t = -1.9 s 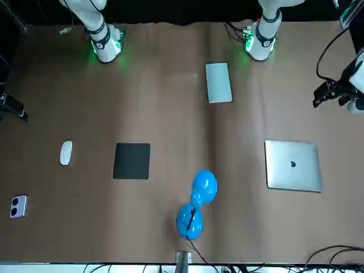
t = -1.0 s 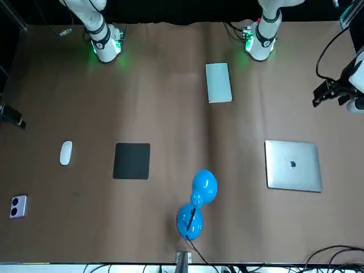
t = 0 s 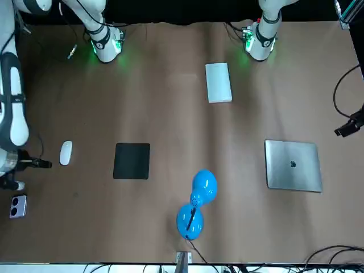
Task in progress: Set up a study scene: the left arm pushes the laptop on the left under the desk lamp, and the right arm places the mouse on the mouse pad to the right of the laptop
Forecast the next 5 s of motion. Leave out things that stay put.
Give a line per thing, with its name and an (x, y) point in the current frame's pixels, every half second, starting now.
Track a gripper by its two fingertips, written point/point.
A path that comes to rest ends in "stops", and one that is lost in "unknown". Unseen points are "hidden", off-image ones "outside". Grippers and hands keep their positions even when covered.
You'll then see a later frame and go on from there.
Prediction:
white computer mouse: (66, 153) (66, 153) (66, 153) (66, 153) (64, 155) (62, 160) (82, 170) (112, 167) (124, 163) (130, 160) (131, 159)
closed silver laptop: (293, 166) (293, 166) (293, 166) (293, 166) (293, 166) (293, 166) (292, 166) (287, 167) (273, 170) (257, 171) (239, 170)
left gripper: (51, 166)/(39, 165) (60, 162)/(44, 162) (69, 159)/(49, 159) (71, 157)/(55, 157) (69, 159)/(56, 158) (67, 165)/(55, 163) (88, 173)/(75, 171) (117, 170)/(105, 168) (130, 166)/(118, 165) (135, 164)/(124, 162) (136, 163)/(125, 162)
right gripper: (336, 132)/(343, 136) (338, 139)/(341, 153) (339, 146)/(338, 169) (330, 153)/(331, 175) (324, 156)/(326, 178) (319, 159)/(322, 180) (315, 159)/(318, 180) (310, 159)/(313, 180) (296, 161)/(299, 182) (280, 162)/(283, 184) (262, 161)/(264, 183)

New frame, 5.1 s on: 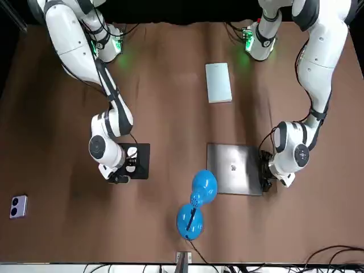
closed silver laptop: (234, 169) (219, 168) (207, 164) (198, 162) (190, 159) (185, 158) stops
left gripper: (136, 163)/(126, 162) (134, 168)/(119, 166) (100, 164)/(81, 162) (77, 150)/(55, 150) (54, 136)/(30, 137) (39, 129)/(14, 131) (38, 131)/(12, 133) (37, 134)/(11, 136) stops
right gripper: (258, 161)/(259, 183) (243, 158)/(245, 180) (231, 155)/(232, 176) (222, 152)/(223, 174) (214, 150)/(215, 171) (214, 149)/(215, 170) (230, 150)/(232, 172) (251, 148)/(252, 168) (272, 144)/(273, 159) (292, 140)/(293, 149) (311, 135)/(312, 140)

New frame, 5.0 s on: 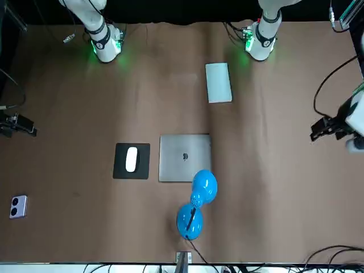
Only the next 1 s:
right gripper: (311, 135)/(312, 140) (323, 108)/(325, 113) (324, 85)/(326, 90)

